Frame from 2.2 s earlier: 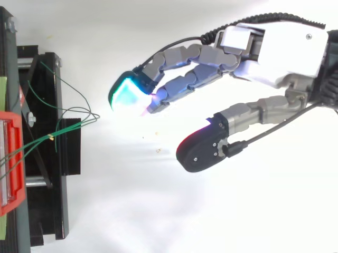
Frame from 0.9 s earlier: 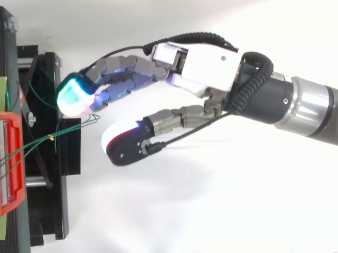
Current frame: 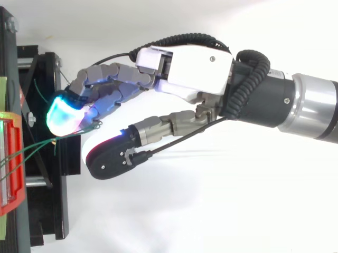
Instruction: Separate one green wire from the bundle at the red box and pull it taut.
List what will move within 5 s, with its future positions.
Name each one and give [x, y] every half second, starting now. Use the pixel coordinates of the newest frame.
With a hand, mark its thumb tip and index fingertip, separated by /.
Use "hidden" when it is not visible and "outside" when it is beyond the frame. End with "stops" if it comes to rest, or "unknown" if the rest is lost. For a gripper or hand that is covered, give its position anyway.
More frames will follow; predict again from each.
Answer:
green wire bundle: [61, 133] [65, 138] [72, 158] [75, 168] [76, 169] [76, 170] [78, 167] [80, 163] [78, 162] [81, 161] [82, 160]
five-fingered robot hand: [85, 160]/[57, 134] [82, 174]/[58, 144] [80, 190]/[69, 170] [79, 199]/[73, 183] [84, 206]/[77, 187] [83, 203]/[77, 185] [78, 198]/[74, 182] [73, 196]/[69, 179] [72, 195]/[70, 179] [72, 194]/[72, 178] [74, 197]/[73, 177]

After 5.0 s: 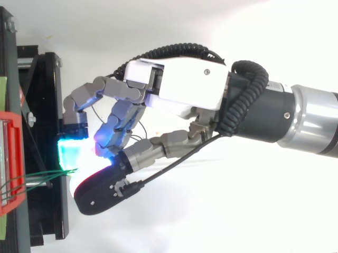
green wire bundle: [82, 160] [83, 161] [83, 161] [86, 136] [83, 132] [73, 132] [74, 139] [77, 147] [82, 143] [86, 138] [88, 137]
five-fingered robot hand: [74, 197]/[73, 177] [74, 198]/[74, 178] [75, 200]/[74, 179] [69, 189]/[73, 179] [69, 183]/[69, 173] [72, 142]/[71, 141] [67, 159]/[69, 157] [69, 183]/[71, 174] [78, 178]/[79, 165] [81, 168]/[86, 158] [88, 178]/[90, 162]

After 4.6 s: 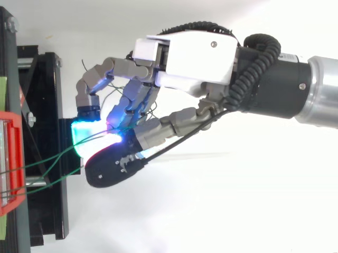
green wire bundle: [86, 136] [88, 137] [88, 137] [89, 136] [89, 133] [92, 134] [96, 135] stops
five-fingered robot hand: [85, 173]/[88, 159] [88, 179]/[90, 162] [78, 154]/[89, 155] [88, 158]/[94, 150] [84, 143]/[95, 142] [87, 144]/[96, 142] [94, 156]/[100, 146] [102, 164]/[103, 148] [94, 144]/[104, 145] [100, 156]/[108, 144] [100, 156]/[108, 144]

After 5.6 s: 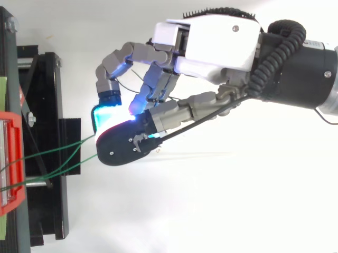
five-fingered robot hand: [96, 148]/[107, 143] [107, 163]/[108, 144] [100, 151]/[108, 144] [99, 149]/[109, 144] [104, 157]/[110, 144] [100, 153]/[107, 142] [91, 141]/[101, 139] [87, 136]/[99, 137] [87, 140]/[99, 140] [86, 145]/[97, 142] [86, 144]/[94, 140]

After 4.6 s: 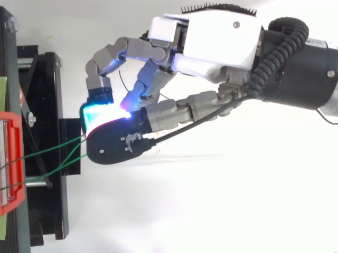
green wire bundle: [93, 134] [93, 133] [96, 131] [98, 132] [92, 137] [83, 141] [77, 142] stops
five-fingered robot hand: [86, 146]/[96, 142] [86, 144]/[95, 139] [92, 144]/[100, 136] [102, 148]/[110, 135] [102, 148]/[112, 135] [102, 146]/[113, 134] [102, 147]/[113, 134] [102, 147]/[113, 134] [100, 143]/[114, 134] [98, 138]/[114, 133] [99, 138]/[114, 134]

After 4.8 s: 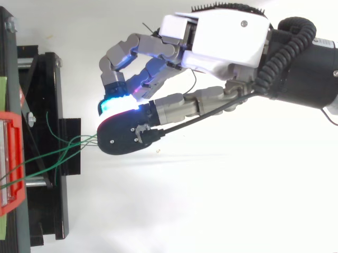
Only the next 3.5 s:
green wire bundle: [78, 140] [78, 141] [77, 142] [76, 148] stops
five-fingered robot hand: [97, 137]/[114, 133] [101, 139]/[114, 137] [102, 145]/[111, 143] [92, 160]/[99, 156] stops

